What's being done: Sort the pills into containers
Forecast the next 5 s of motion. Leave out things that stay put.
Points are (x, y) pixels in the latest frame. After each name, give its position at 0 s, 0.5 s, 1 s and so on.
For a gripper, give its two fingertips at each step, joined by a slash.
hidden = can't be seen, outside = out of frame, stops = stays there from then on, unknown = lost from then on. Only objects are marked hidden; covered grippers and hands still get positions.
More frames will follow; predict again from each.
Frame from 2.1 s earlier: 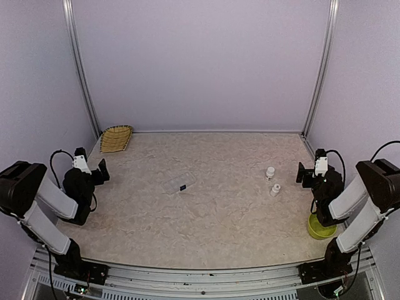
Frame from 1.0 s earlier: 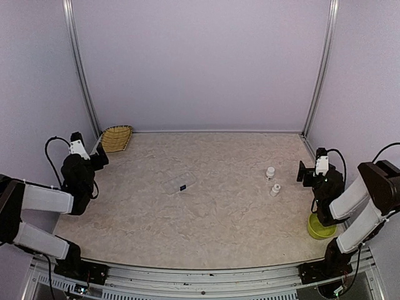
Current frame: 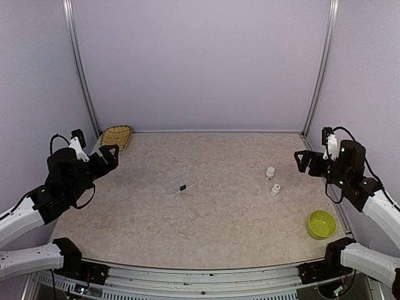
clear plastic pill organizer: (179, 183) (179, 183) (179, 183) (179, 183) (180, 183) (181, 183) (183, 184) (199, 179) (216, 173) (222, 175) (225, 178)
robot's left gripper: (98, 157)/(117, 147) (129, 179)/(152, 177) (148, 179)/(174, 185) (155, 178)/(176, 188) (164, 179)/(181, 194) (164, 181)/(178, 193) (168, 184)/(179, 193) (185, 182)/(197, 188) (203, 183)/(215, 187) (210, 184)/(221, 188) (213, 190)/(224, 195)
robot's right gripper: (295, 153)/(315, 156) (277, 179)/(298, 178) (263, 185)/(285, 180) (256, 186)/(278, 179) (254, 185)/(276, 177) (253, 186)/(274, 177) (251, 185)/(272, 176) (235, 183)/(252, 178) (227, 182)/(239, 182) (221, 188)/(231, 189) (222, 187)/(231, 187)

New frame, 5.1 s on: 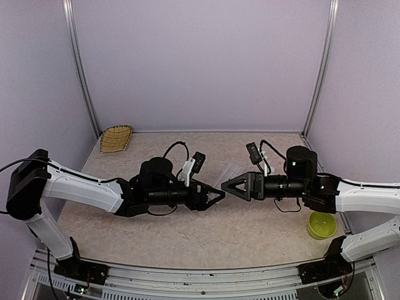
clear plastic pill organizer: (226, 179) (226, 179) (226, 179) (226, 180) (226, 182) (225, 183) (222, 183) (219, 185) (220, 189) (223, 194) (225, 200)
robot's left gripper: (213, 190)/(224, 195) (213, 190)/(224, 195) (212, 190)/(223, 196) (212, 191)/(223, 196) (212, 193)/(224, 199) (213, 195)/(225, 200) (213, 195)/(225, 201) (206, 201)/(219, 206) (207, 197)/(218, 205) (210, 205)/(218, 215) (212, 211)/(217, 222)
robot's right gripper: (222, 187)/(230, 187) (223, 188)/(230, 189) (223, 189)/(230, 189) (223, 189)/(230, 190) (223, 191)/(231, 192) (222, 194)/(231, 194) (222, 195)/(230, 193) (226, 198)/(226, 189) (232, 187)/(240, 176) (234, 194)/(244, 179) (235, 203)/(243, 187)

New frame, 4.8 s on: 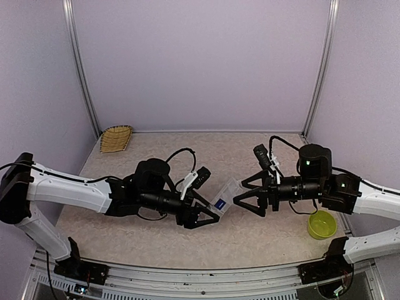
clear plastic pill organizer: (225, 197) (226, 205) (226, 207) (226, 209) (226, 209) (225, 210) (224, 212) (224, 213) (224, 214) (226, 216) (226, 218)
robot's left gripper: (212, 208)/(218, 219) (213, 215)/(217, 226) (214, 217)/(216, 229) (213, 218)/(216, 230) (212, 210)/(216, 227) (211, 207)/(214, 221) (217, 210)/(218, 217) (220, 213)/(220, 215) (220, 214)/(220, 214) (218, 211)/(218, 211) (215, 213)/(216, 213)
robot's right gripper: (235, 200)/(243, 184) (235, 207)/(240, 191) (235, 207)/(236, 195) (235, 208)/(236, 197) (236, 207)/(237, 195) (236, 206)/(238, 195) (234, 207)/(237, 196) (234, 208)/(236, 197) (234, 208)/(236, 197) (236, 212)/(242, 194) (239, 208)/(250, 196)

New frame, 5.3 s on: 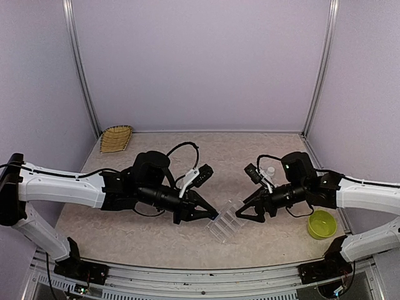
clear plastic pill organizer: (226, 220) (226, 220) (226, 220) (226, 219) (227, 216) (224, 210) (225, 210) (226, 210) (226, 213) (225, 216) (218, 212)
robot's left gripper: (215, 213)/(215, 214) (215, 214)/(215, 214) (215, 215)/(215, 215) (210, 199)/(219, 219) (210, 200)/(224, 225) (194, 187)/(216, 208) (187, 180)/(210, 196) (193, 185)/(216, 202) (198, 187)/(220, 203) (203, 187)/(224, 203) (180, 176)/(204, 188)
robot's right gripper: (237, 214)/(245, 203) (234, 220)/(238, 214) (234, 218)/(235, 216) (234, 217)/(235, 215) (233, 211)/(234, 210) (234, 209)/(235, 208) (235, 211)/(236, 209) (236, 213)/(237, 211) (235, 217)/(236, 215) (235, 220)/(235, 218) (229, 215)/(230, 213)

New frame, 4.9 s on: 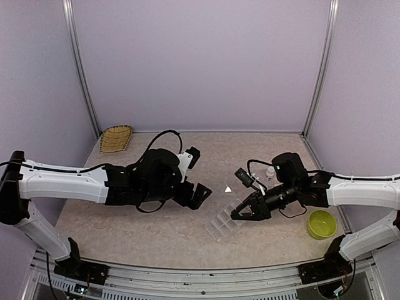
clear plastic pill organizer: (221, 213) (211, 207) (205, 200) (203, 193) (204, 195) (204, 195) (202, 197) (199, 202) (196, 208) stops
robot's left gripper: (187, 179)/(210, 192) (166, 175)/(191, 185) (158, 175)/(183, 183) (156, 179)/(181, 187) (153, 179)/(178, 186) (153, 180)/(178, 187) (154, 182)/(178, 189) (153, 184)/(178, 191) (155, 184)/(179, 192) (160, 186)/(184, 195) (186, 147)/(212, 153)
robot's right gripper: (232, 217)/(233, 216) (222, 212)/(224, 212) (214, 202)/(217, 203) (208, 192)/(211, 194) (207, 194)/(212, 197) (211, 196)/(218, 200) (215, 203)/(220, 205) (208, 211)/(212, 213) (210, 209)/(219, 210) (223, 183)/(243, 179) (249, 162)/(271, 159)

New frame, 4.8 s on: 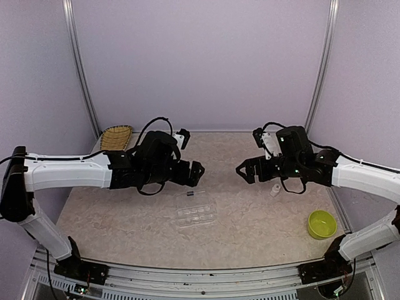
small white pill bottle: (275, 190) (275, 190) hidden hidden hidden hidden (236, 206) (234, 213) (232, 217) (232, 217) hidden
robot's left gripper: (178, 164)/(203, 171) (190, 162)/(214, 171) (192, 171)/(214, 180) (191, 177)/(213, 187) (190, 176)/(212, 186) (186, 175)/(209, 185) (183, 178)/(206, 188) (183, 180)/(206, 190) (191, 181)/(213, 194) (217, 193)/(235, 211) (224, 202)/(236, 216)
robot's right gripper: (237, 170)/(258, 164) (261, 187)/(282, 186) (266, 189)/(286, 191) (268, 190)/(282, 191) (268, 190)/(274, 189) (245, 195)/(251, 193) (232, 211)/(236, 207) (228, 221)/(235, 215) (227, 216)/(242, 202) (251, 198)/(274, 192) (263, 199)/(287, 198)

